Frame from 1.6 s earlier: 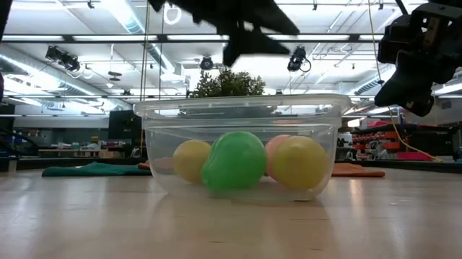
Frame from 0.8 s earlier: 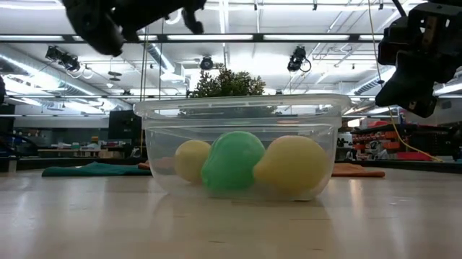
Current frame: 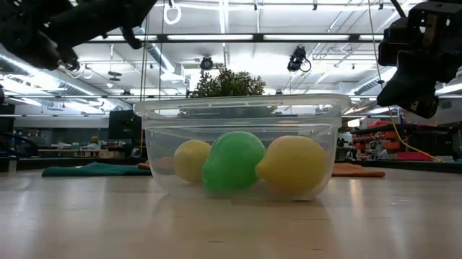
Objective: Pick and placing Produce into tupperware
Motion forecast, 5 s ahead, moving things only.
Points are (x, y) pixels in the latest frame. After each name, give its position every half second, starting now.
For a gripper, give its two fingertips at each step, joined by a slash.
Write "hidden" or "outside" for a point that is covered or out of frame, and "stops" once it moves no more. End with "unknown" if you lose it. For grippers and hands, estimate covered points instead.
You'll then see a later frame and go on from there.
robot's left gripper: outside outside outside outside outside (115, 7)/(115, 7) (124, 57)/(124, 57) (121, 78)/(121, 78) (121, 80)/(121, 79) (123, 72)/(122, 70) (123, 71)/(122, 68)
robot's right gripper: (377, 102)/(377, 102) (377, 102)/(377, 102) (377, 102)/(377, 102) (377, 102)/(377, 102) (377, 102)/(377, 102) (377, 102)/(377, 102) (377, 102)/(377, 102) (377, 102)/(377, 102) (382, 101)/(382, 101) (362, 56)/(362, 56) (361, 46)/(361, 46)

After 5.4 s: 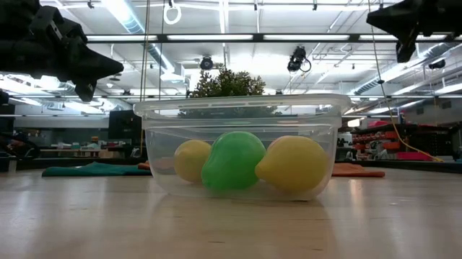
robot's right gripper: (368, 20)/(368, 20) (361, 28)/(361, 28) (359, 35)/(359, 35) (357, 58)/(357, 58) (366, 63)/(366, 63) (367, 64)/(367, 64) (366, 76)/(366, 76) stops

